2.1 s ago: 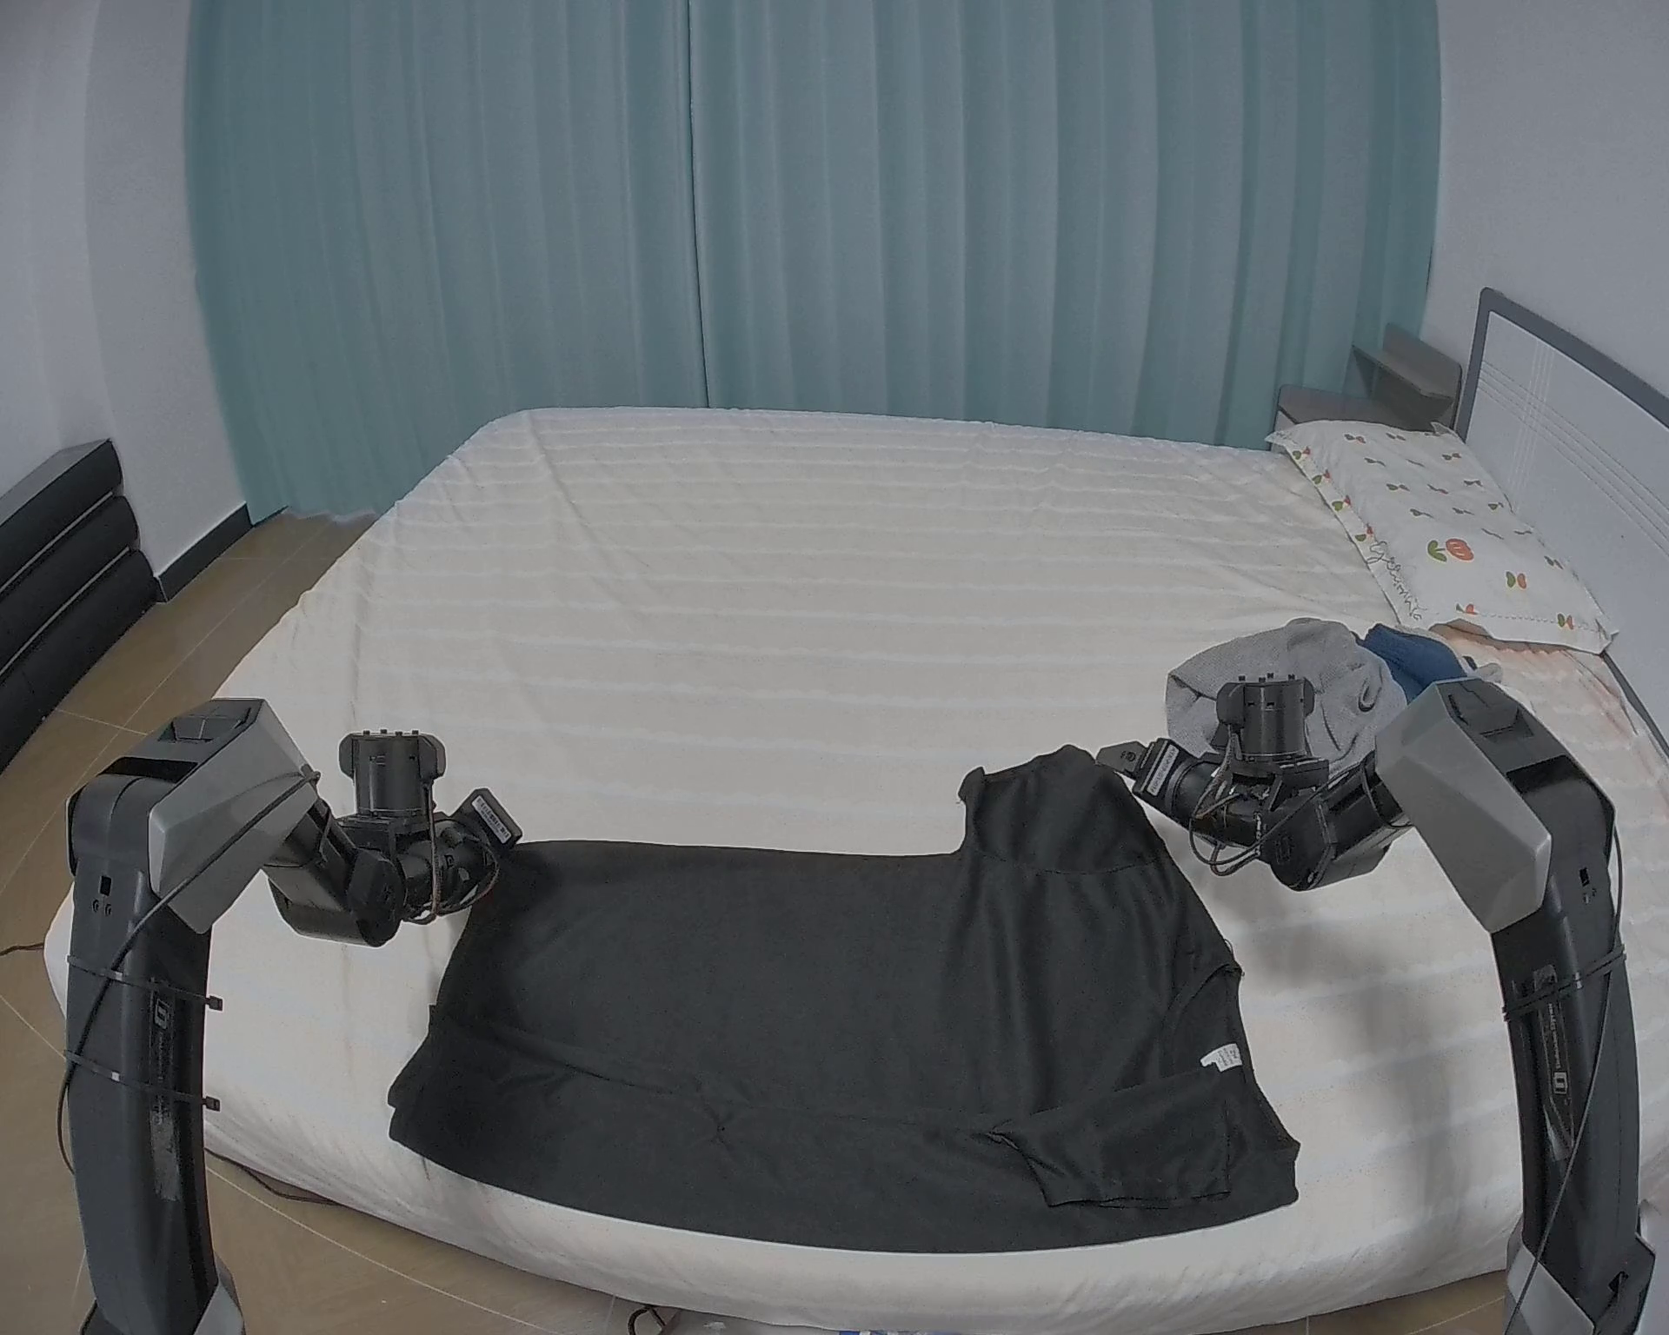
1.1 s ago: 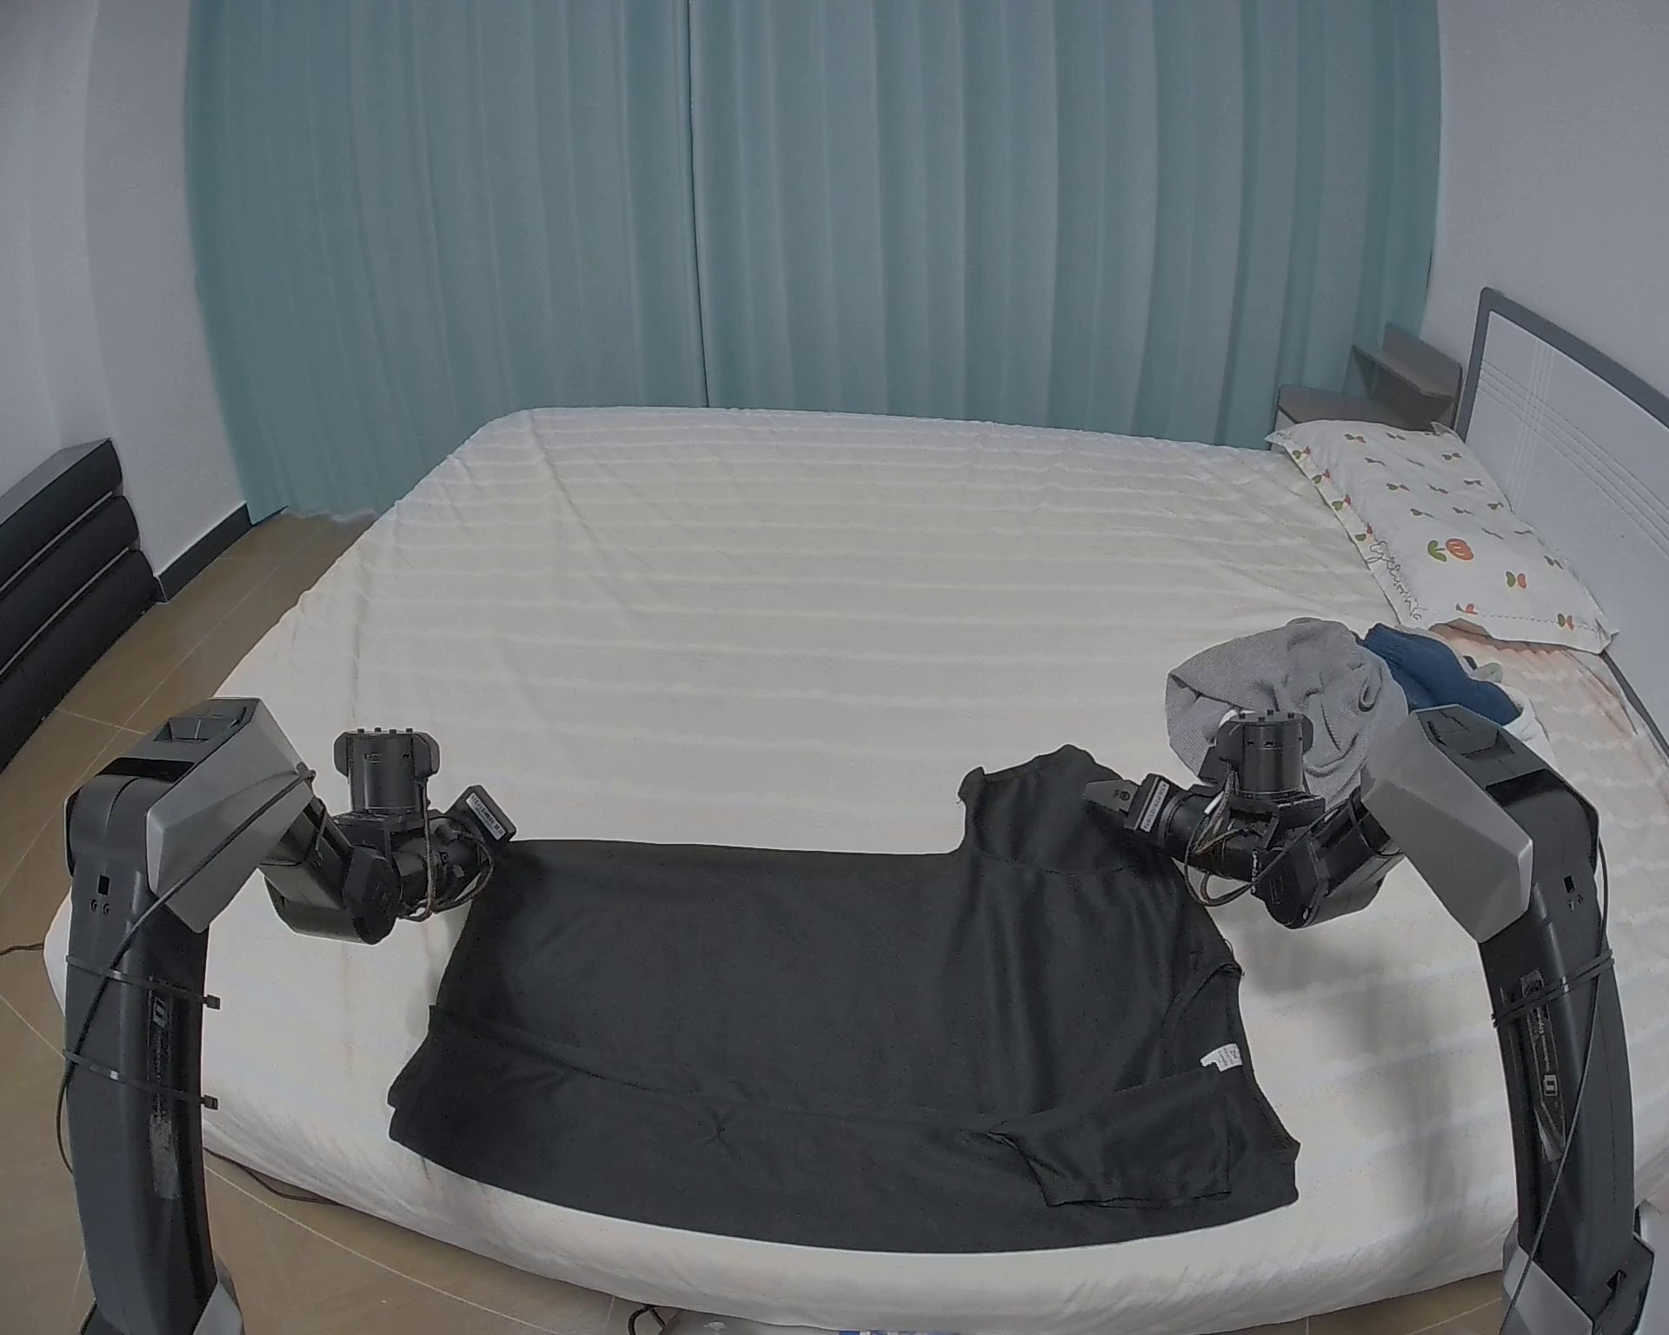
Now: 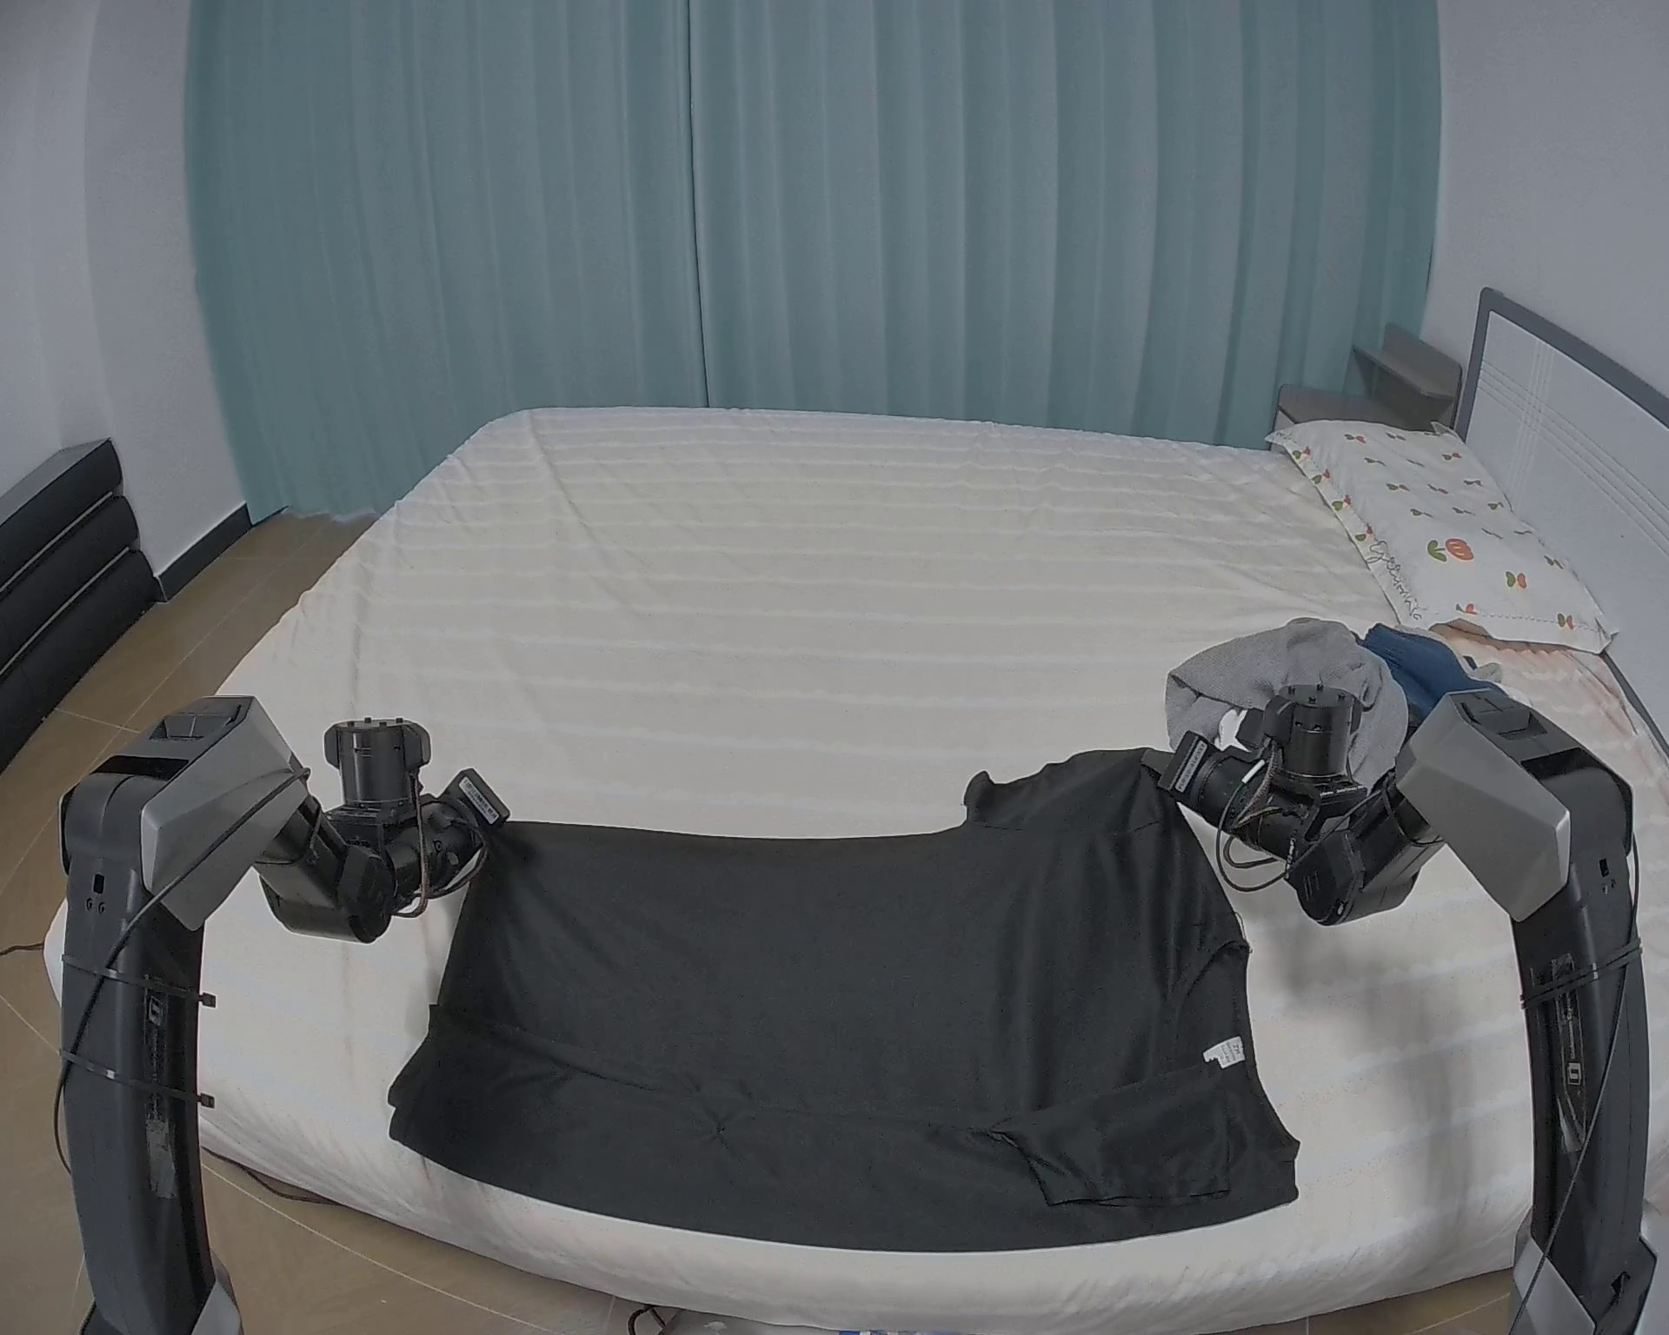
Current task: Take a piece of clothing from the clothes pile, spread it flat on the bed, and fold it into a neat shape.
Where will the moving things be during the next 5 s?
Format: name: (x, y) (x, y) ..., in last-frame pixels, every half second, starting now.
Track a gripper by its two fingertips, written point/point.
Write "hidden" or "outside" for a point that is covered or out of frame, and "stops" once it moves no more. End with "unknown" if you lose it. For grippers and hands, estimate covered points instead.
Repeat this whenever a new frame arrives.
black T-shirt: (863, 1014) (861, 1020) (855, 1020) (856, 1015) (857, 1009) (857, 1013) (854, 1036) (848, 1085) stops
robot's left gripper: (491, 815)/(495, 811) (487, 820)/(490, 816) (472, 816)/(475, 812) (449, 825)/(453, 821) (455, 804)/(459, 800) (471, 802)/(474, 798) (455, 848)/(459, 845) (442, 943)/(447, 941) (440, 1020)/(458, 1015) (391, 1007)/(466, 961) (391, 961)/(454, 897)
robot's right gripper: (1154, 747)/(1157, 750) (1166, 767)/(1169, 770) (1188, 781)/(1190, 783) (1200, 813)/(1202, 816) (1214, 741)/(1217, 744) (1211, 740)/(1214, 742) (1234, 811)/(1237, 814) (1242, 970)/(1245, 972) (1229, 1027)/(1251, 1038) (1225, 936)/(1280, 986) (1203, 878)/(1251, 944)

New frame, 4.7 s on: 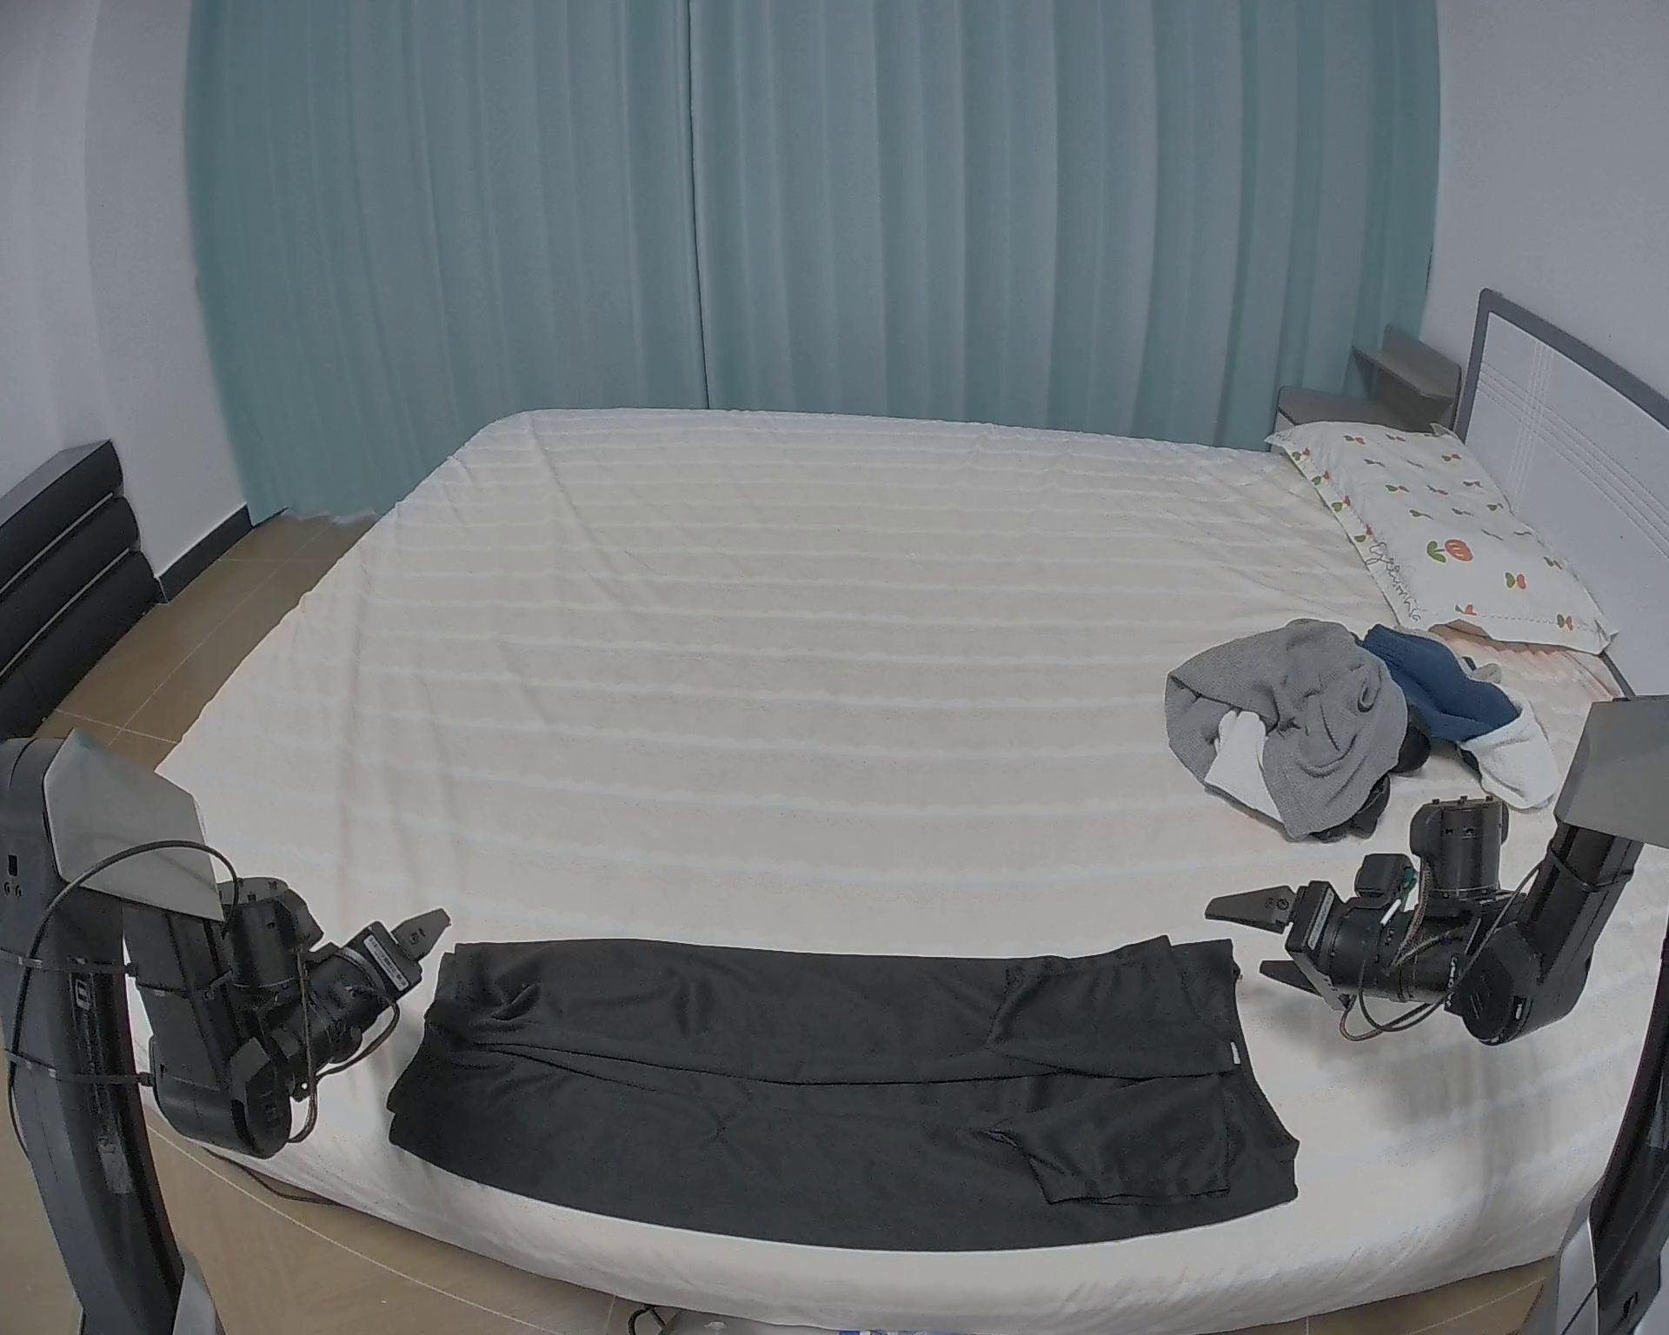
robot's left gripper: (376, 971)/(445, 917) (407, 972)/(469, 903) (428, 949)/(488, 874) (445, 959)/(507, 887) (471, 939)/(482, 928) (448, 914)/(452, 910) (437, 917)/(440, 913) (438, 921)/(441, 917) (438, 921)/(441, 917) (437, 918)/(441, 914) (414, 946)/(463, 884)
robot's right gripper: (1214, 898)/(1267, 955) (1198, 886)/(1246, 953) (1193, 906)/(1240, 973) (1193, 908)/(1240, 975) (1195, 911)/(1243, 977) (1190, 913)/(1242, 977) (1169, 915)/(1224, 978) (1166, 906)/(1222, 967) (1189, 925)/(1207, 944) (1218, 904)/(1221, 907) (1199, 870)/(1246, 931)

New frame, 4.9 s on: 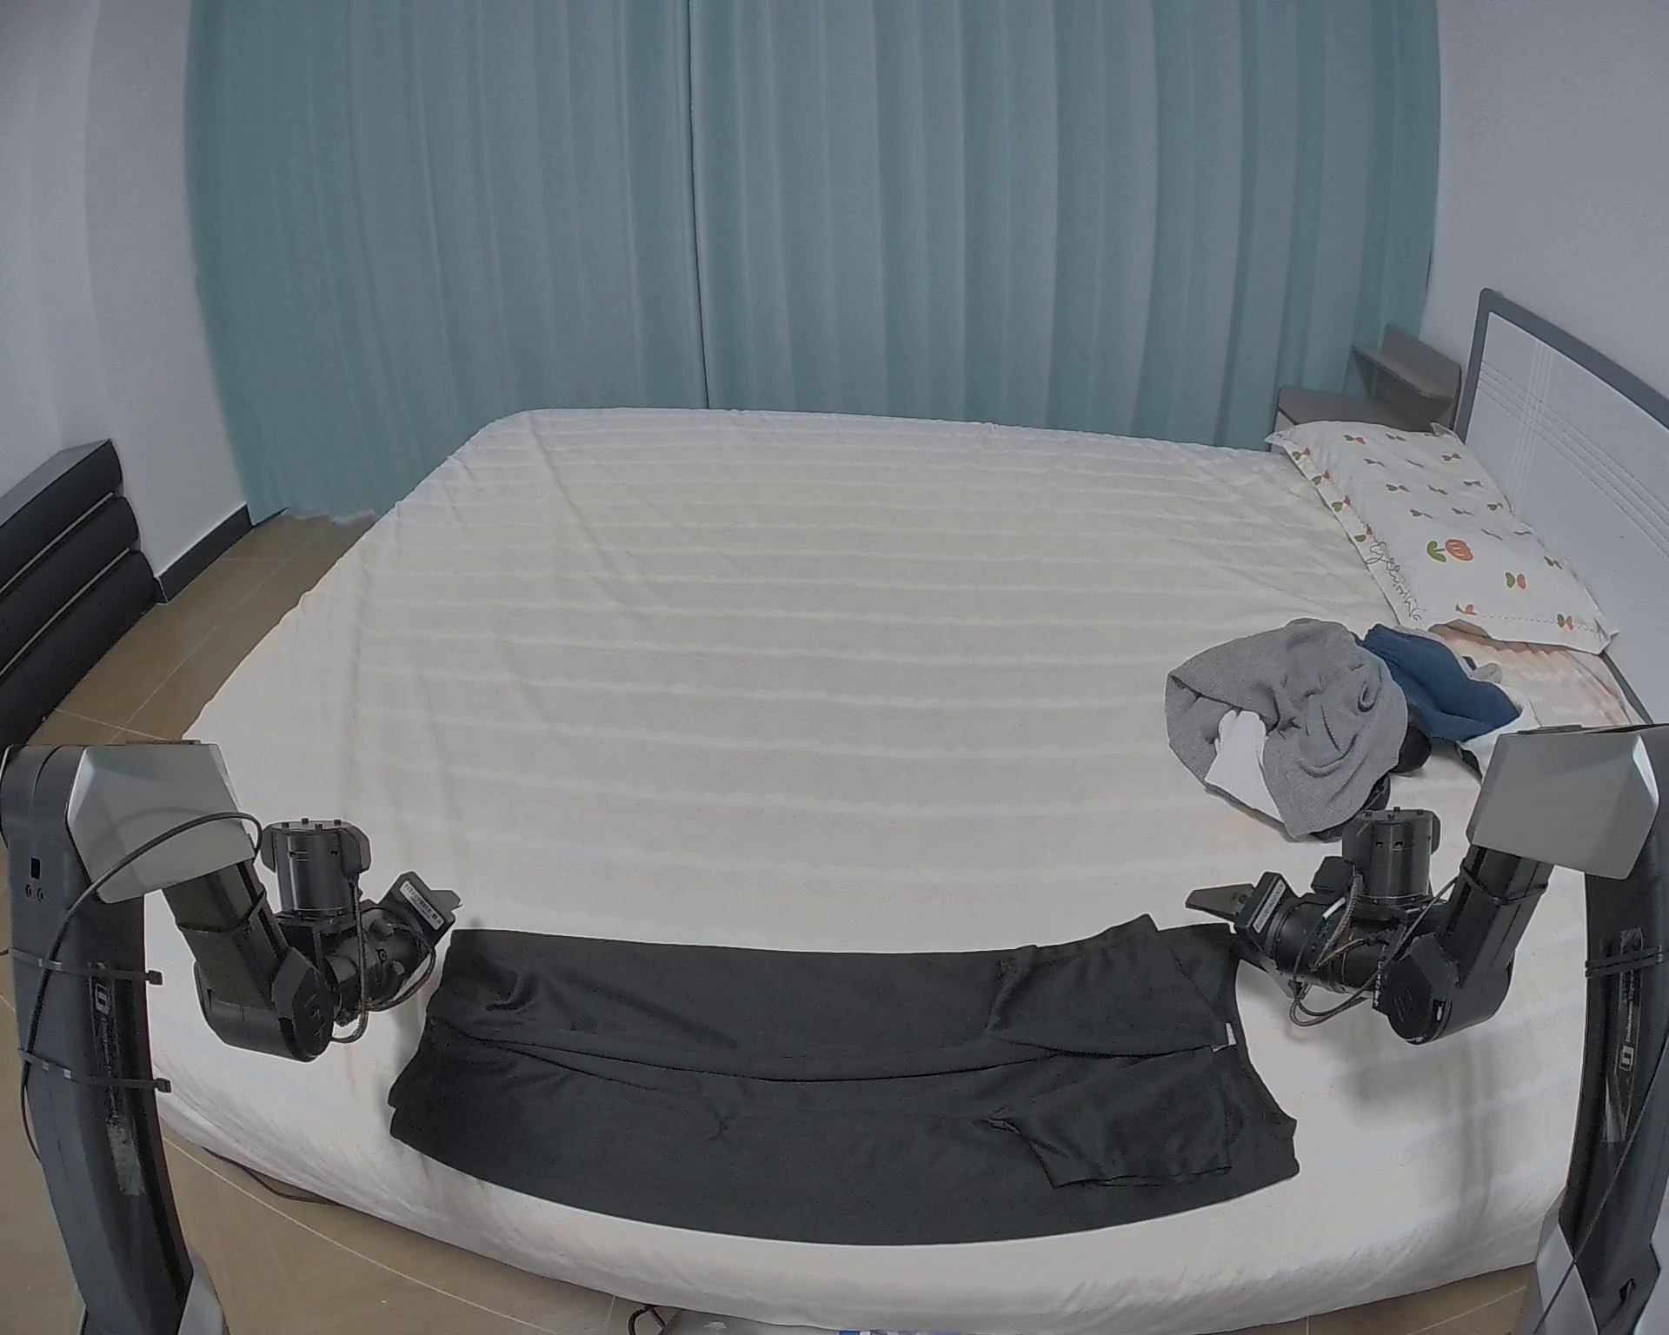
robot's left gripper: (425, 933)/(453, 899) (413, 965)/(470, 890) (457, 935)/(523, 873) (458, 1018)/(535, 973) (412, 1011)/(490, 969) (405, 1024)/(482, 979) (424, 1030)/(495, 992) (450, 1026)/(456, 1023) stops
robot's right gripper: (1200, 887)/(1236, 930) (1217, 862)/(1263, 930) (1202, 884)/(1249, 952) (1187, 903)/(1236, 969) (1183, 910)/(1233, 975) (1186, 923)/(1237, 989) (1185, 936)/(1239, 999) (1176, 952)/(1232, 1012) (1167, 981)/(1215, 1022) (1215, 1021)/(1219, 1023) (1215, 1017)/(1232, 1027)

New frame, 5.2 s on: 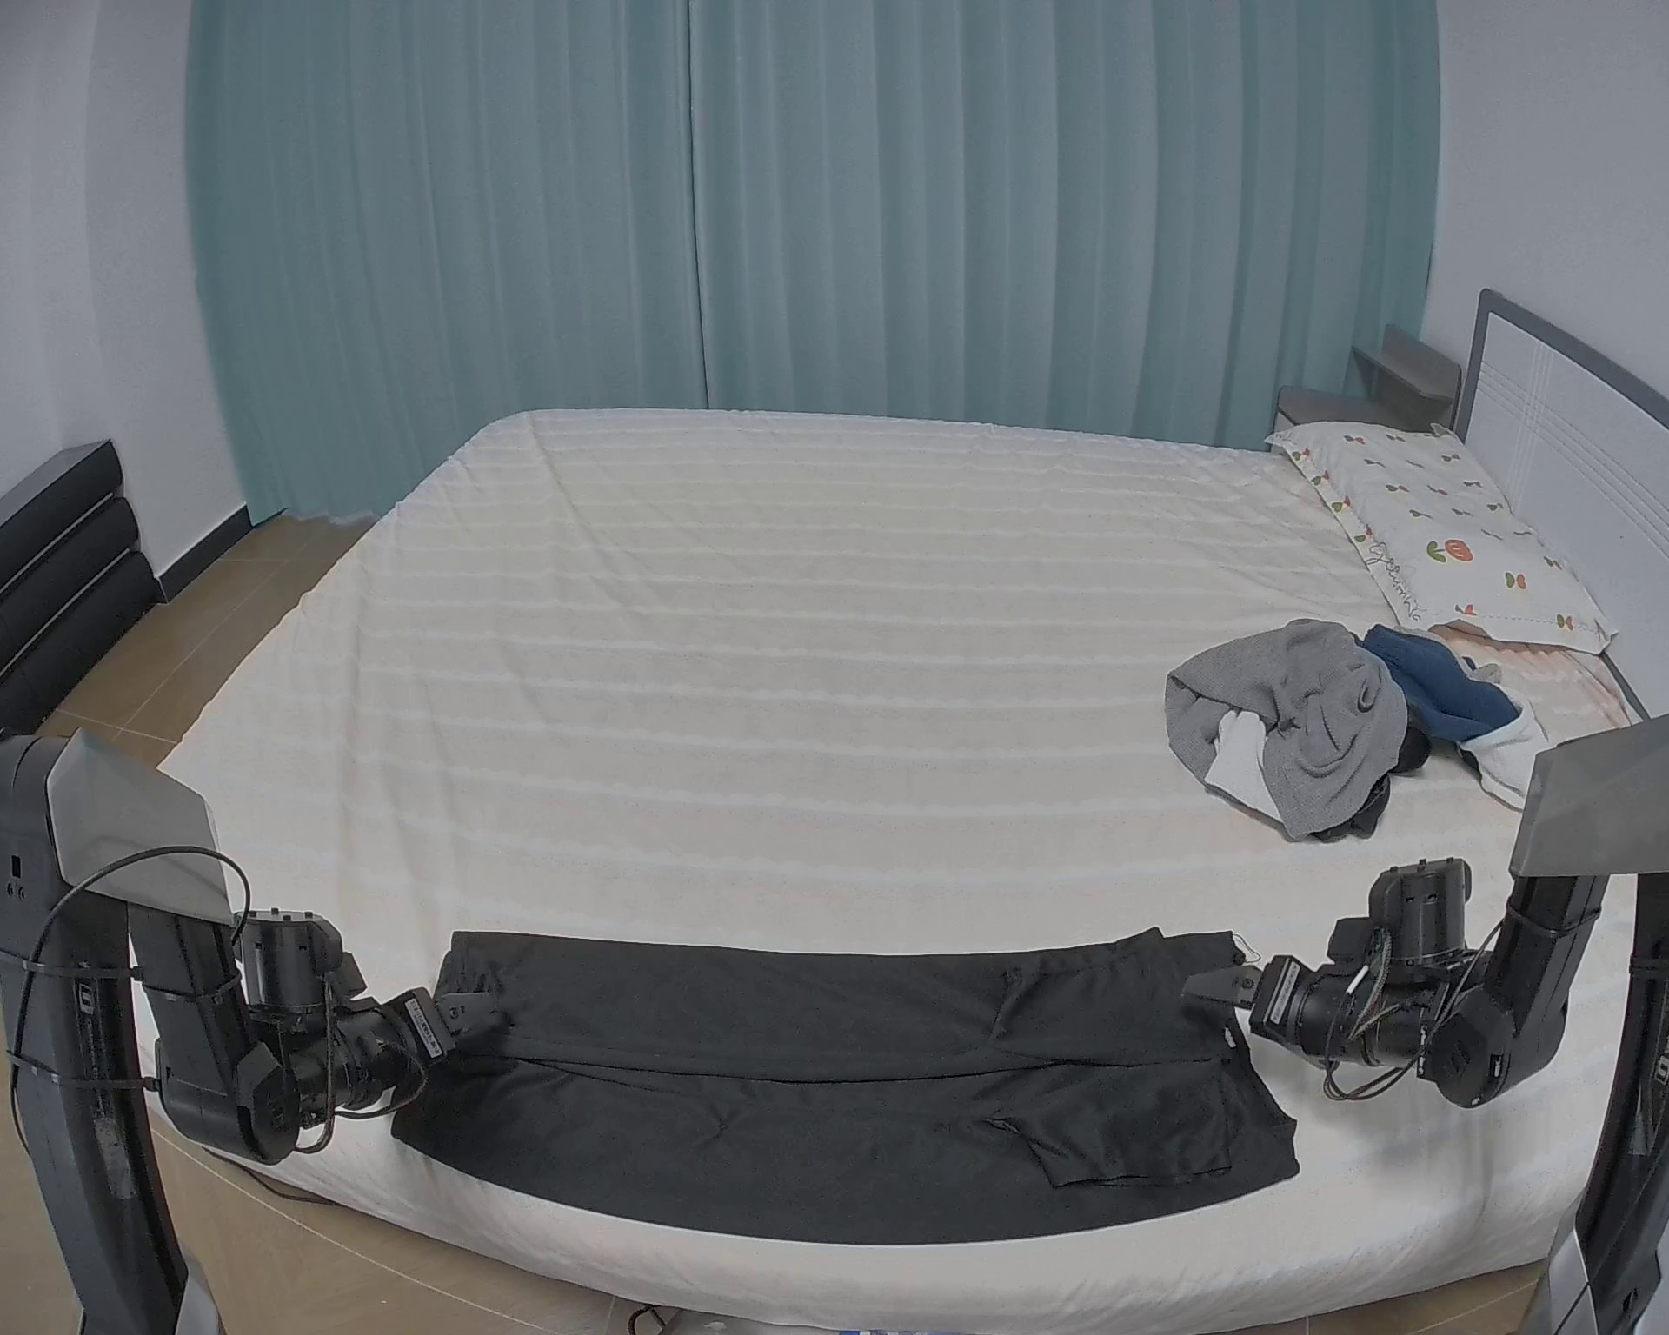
black T-shirt: (848, 1085) (848, 1085) (848, 1085) (848, 1085) (848, 1085) (847, 1084) (845, 1082) (845, 1077) (845, 1066) (845, 1027) (845, 1004)
robot's left gripper: (413, 1037)/(487, 1001) (402, 1012)/(467, 957) (405, 1001)/(467, 942) (407, 989)/(469, 931) (421, 958)/(487, 901) (448, 946)/(502, 902) (453, 902)/(457, 898) (448, 903)/(462, 887) (403, 956)/(460, 886) (404, 998)/(473, 943) (412, 1022)/(485, 972)
robot's right gripper: (1194, 974)/(1257, 1015) (1151, 915)/(1217, 963) (1175, 981)/(1182, 985) (1188, 998)/(1202, 1005) (1181, 932)/(1238, 988) (1182, 925)/(1238, 982) (1184, 924)/(1239, 982) (1186, 920)/(1240, 979) (1202, 906)/(1251, 972) stops

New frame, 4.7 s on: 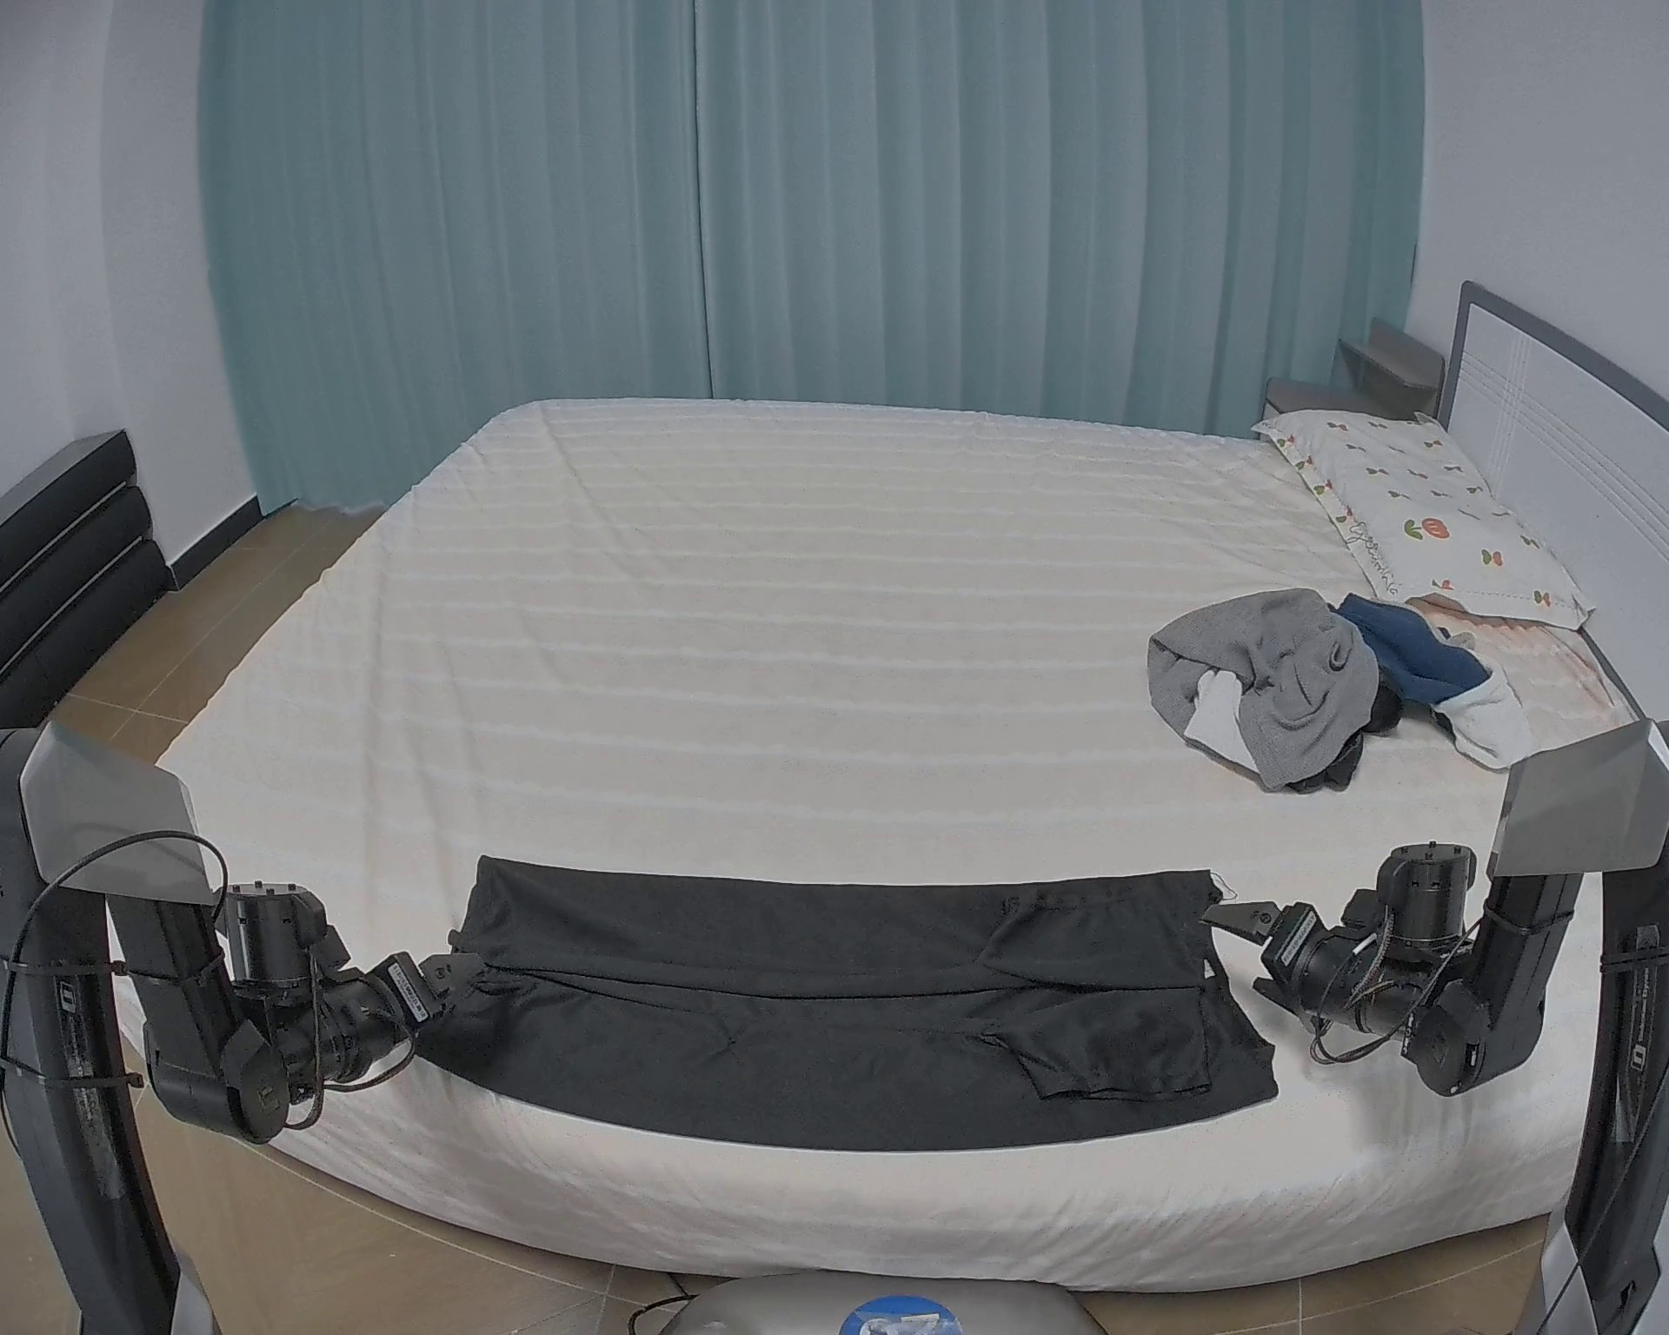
robot's left gripper: (405, 1012)/(477, 961) (421, 1028)/(480, 991) (428, 1041)/(433, 1039) (394, 1035)/(465, 999) (406, 945)/(476, 885) (434, 943)/(515, 903) (438, 946)/(518, 903) (445, 910)/(523, 863) (461, 941)/(539, 898) (452, 967)/(529, 923) (481, 939)/(487, 935)

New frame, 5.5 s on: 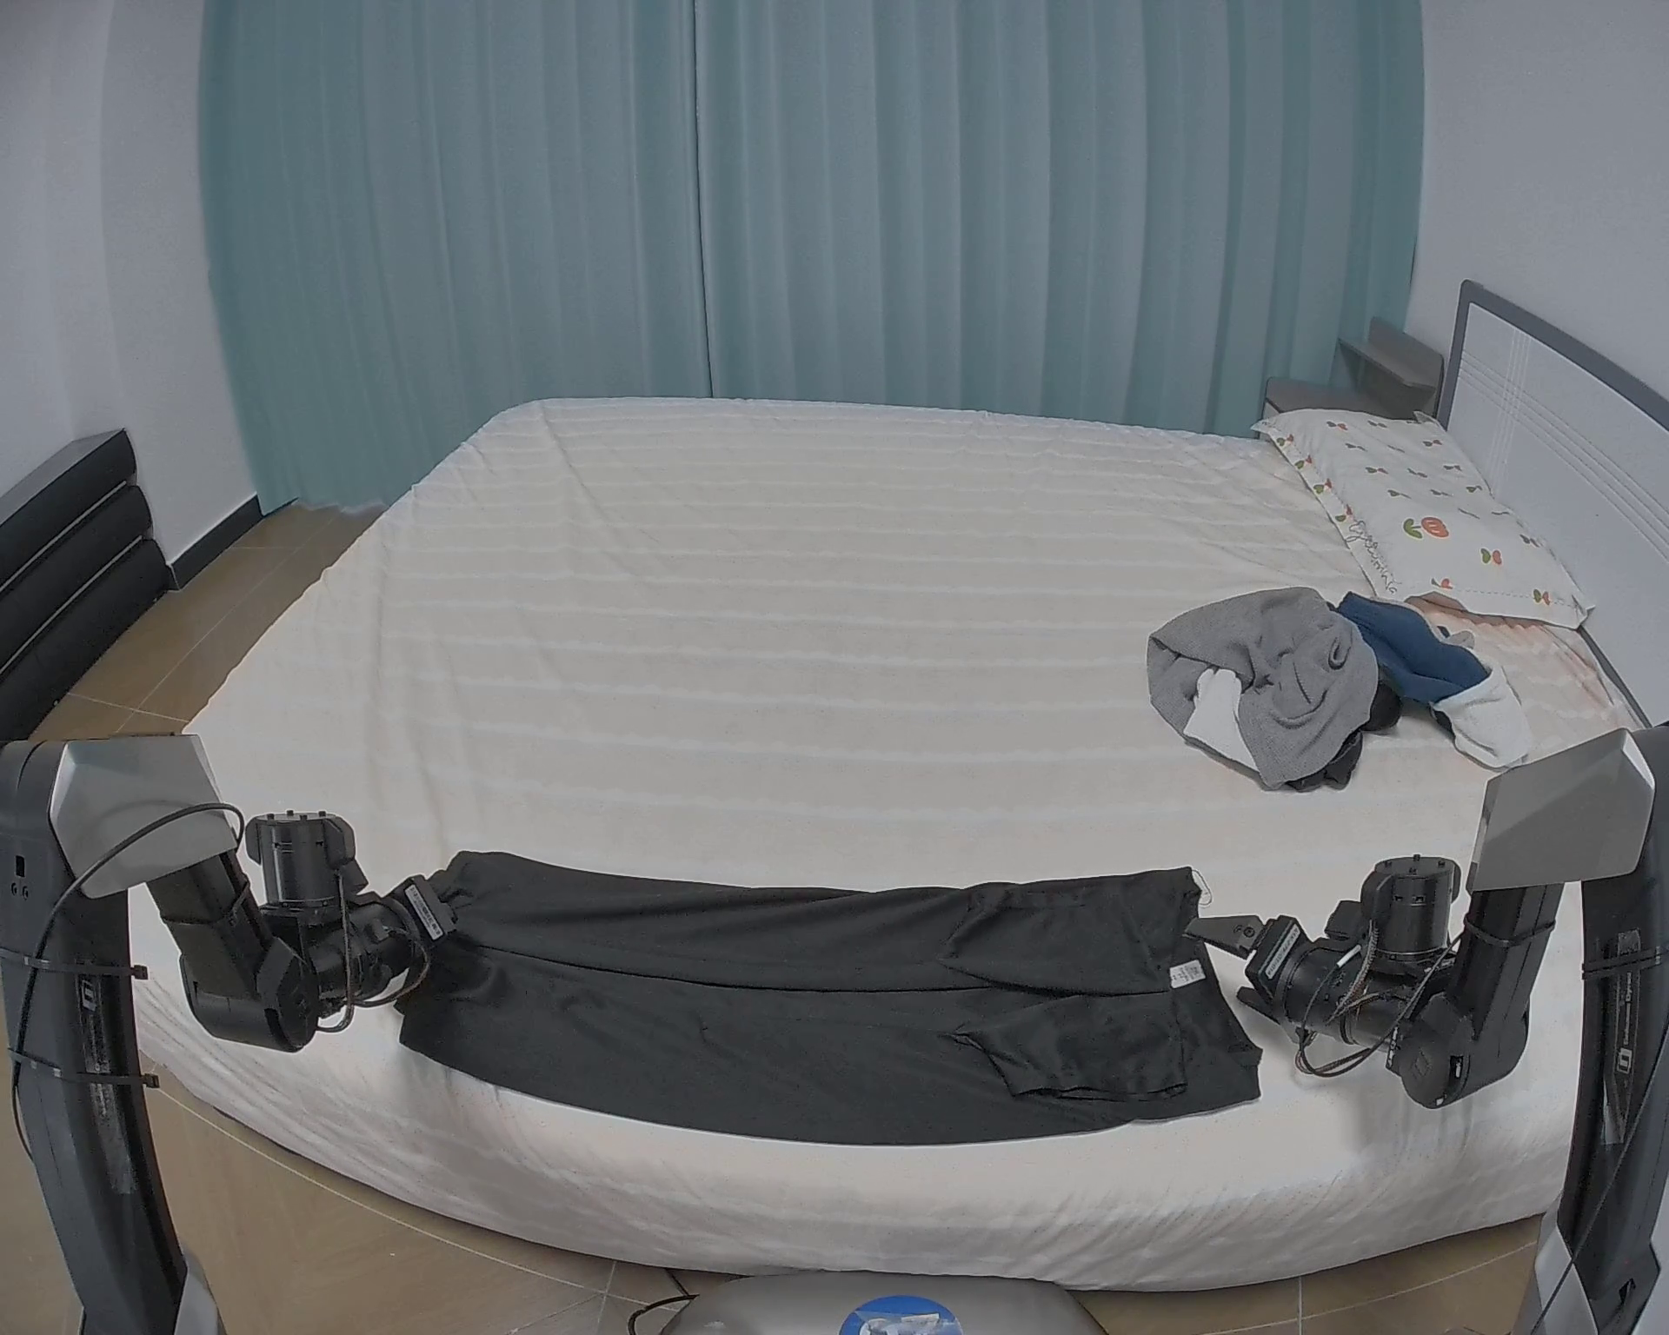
black T-shirt: (829, 1001) (785, 999) (768, 992) (768, 973) (772, 963) (751, 964) (708, 972) (654, 991) (631, 1003) stops
robot's left gripper: (440, 914)/(446, 910) (392, 886)/(397, 881) (371, 841)/(375, 836) (373, 842)/(377, 836) (409, 838)/(413, 832) (494, 822)/(500, 815) (642, 808)/(650, 801) (758, 846)/(767, 841) (737, 906)/(829, 848) (685, 932)/(781, 857) (584, 955)/(653, 864)

